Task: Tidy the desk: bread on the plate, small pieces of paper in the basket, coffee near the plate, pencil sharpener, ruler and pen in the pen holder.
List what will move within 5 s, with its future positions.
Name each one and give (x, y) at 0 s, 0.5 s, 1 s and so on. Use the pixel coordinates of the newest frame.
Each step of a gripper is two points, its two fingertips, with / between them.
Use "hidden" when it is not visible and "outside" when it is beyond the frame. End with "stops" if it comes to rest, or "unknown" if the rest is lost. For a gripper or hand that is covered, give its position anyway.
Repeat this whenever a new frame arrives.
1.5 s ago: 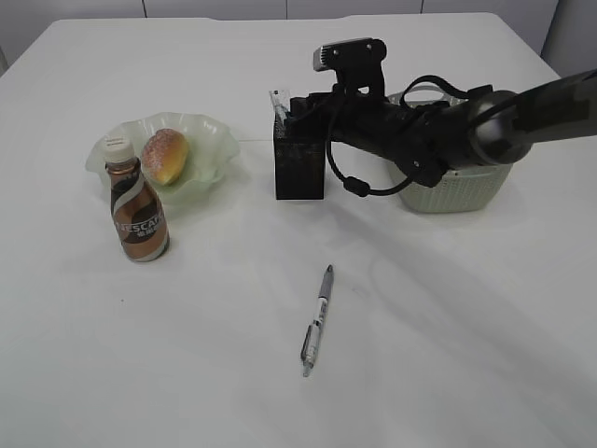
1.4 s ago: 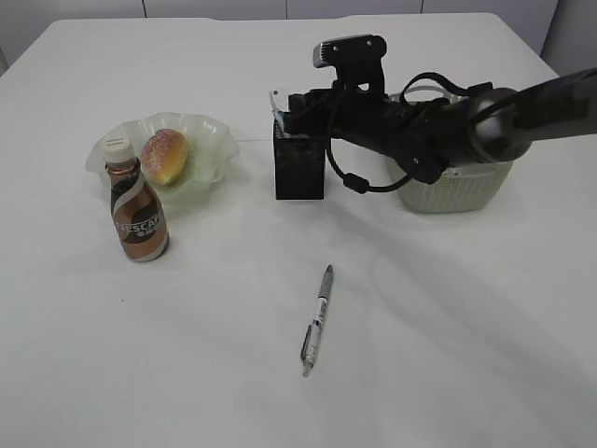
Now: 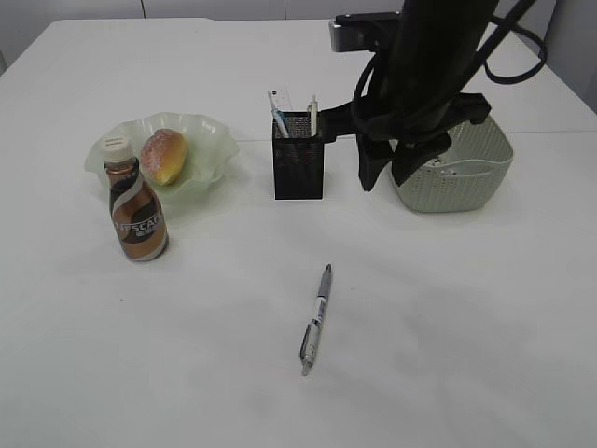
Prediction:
robot's right gripper: (363, 178)/(393, 173) (320, 194)/(352, 197) (326, 194)/(358, 196) (328, 193)/(360, 196) (328, 192)/(360, 196) (300, 224)/(328, 233) (297, 251)/(324, 260) (330, 247)/(357, 256) (322, 277)/(360, 287) (301, 266)/(344, 279) (298, 281)/(341, 293)

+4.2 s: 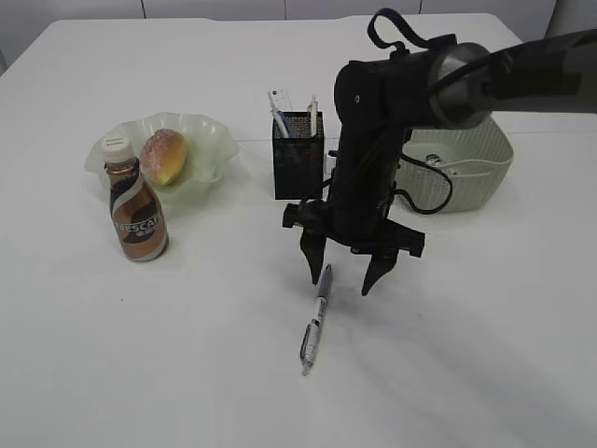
clear pen with grey grip: (317, 319) (317, 319) (317, 319) (317, 319) (317, 319) (317, 319) (324, 321) (332, 325) (305, 324) (232, 253) (186, 175)
robot's right gripper: (314, 282)/(359, 293) (299, 266)/(342, 278) (299, 281)/(341, 293) (306, 280)/(349, 291) (308, 288)/(351, 297) (311, 295)/(354, 302) (323, 301)/(346, 305) (331, 303)/(338, 304) (302, 309)/(309, 310) (231, 242)/(238, 245) (207, 178)/(213, 183)

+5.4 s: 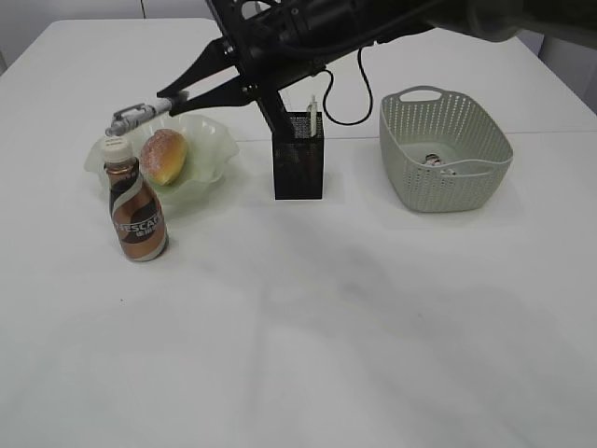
clear pen with grey grip: (149, 112) (111, 32) hidden hidden hidden hidden hidden hidden hidden hidden hidden
robot's right gripper: (162, 102)/(167, 110) (125, 32)/(128, 43) outside outside outside outside outside stops

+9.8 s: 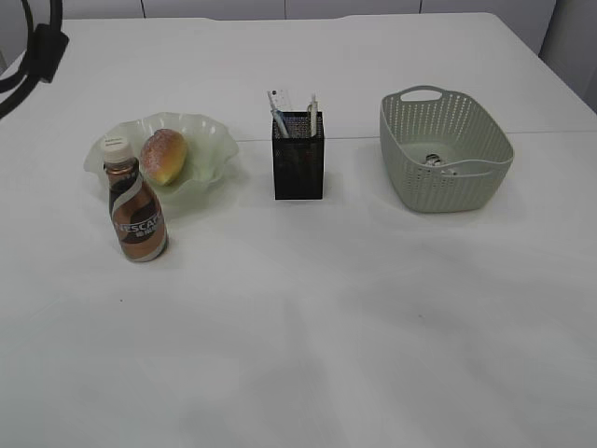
clear pen with grey grip: hidden hidden hidden hidden (144, 0) (165, 0) (194, 0) (253, 1) (269, 21) stops
robot's left gripper: outside outside outside outside outside outside outside outside (286, 5)/(291, 6) stops
robot's right gripper: outside outside (357, 21)/(387, 44) outside outside (521, 28)/(563, 21) (517, 26)/(559, 19) (526, 5)/outside outside outside outside

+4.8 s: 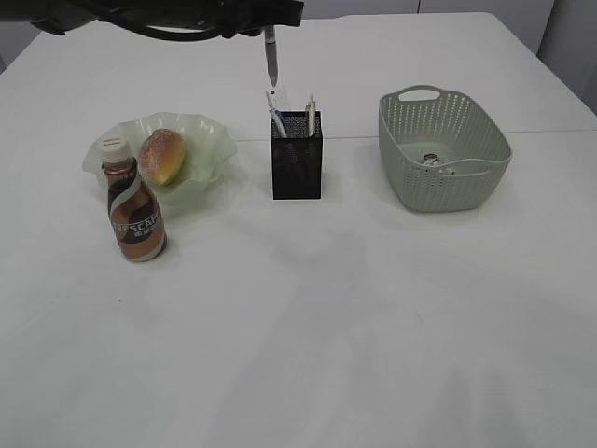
clear pen with grey grip: (269, 21) (277, 24) (289, 41) (294, 71) (299, 85) (303, 99) (302, 113) (297, 138) stops
robot's left gripper: (286, 5)/(292, 6) (293, 4)/(299, 5) (307, 32)/(312, 32) (308, 61)/(314, 62) (318, 62)/(323, 63) (321, 96)/(326, 96) (320, 100)/(326, 101) (311, 96)/(336, 101) (299, 62)/(326, 71) (289, 70)/(316, 81) (213, 107)/(246, 113)

